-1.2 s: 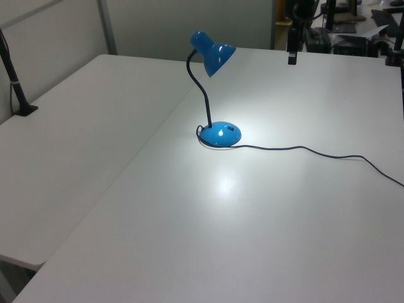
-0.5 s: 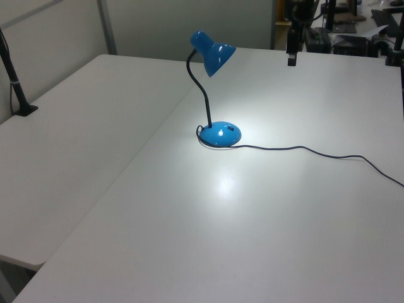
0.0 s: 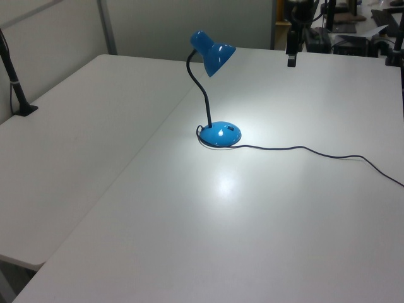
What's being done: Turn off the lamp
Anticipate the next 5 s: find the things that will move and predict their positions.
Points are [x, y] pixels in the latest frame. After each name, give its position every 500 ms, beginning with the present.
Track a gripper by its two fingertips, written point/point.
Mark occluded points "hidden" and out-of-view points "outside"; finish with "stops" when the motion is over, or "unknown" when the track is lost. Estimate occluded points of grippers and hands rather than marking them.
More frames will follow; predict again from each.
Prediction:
gripper: [297, 52]/[292, 66] [297, 54]/[292, 66] [295, 62]/[294, 65] [292, 65]/[292, 65] [270, 86]/[270, 86] [247, 105]/[247, 105] [237, 119]/[237, 119] [235, 124]/[235, 124] [234, 126]/[234, 126] [233, 127]/[233, 127] [238, 131]/[238, 131]

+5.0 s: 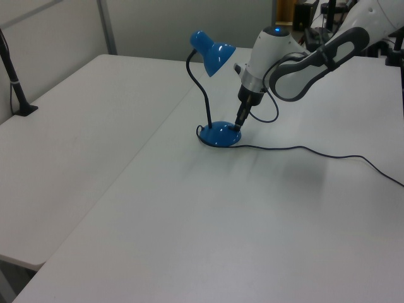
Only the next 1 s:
gripper: [237, 130]/[237, 130] [258, 133]/[258, 133] [286, 98]/[285, 99]

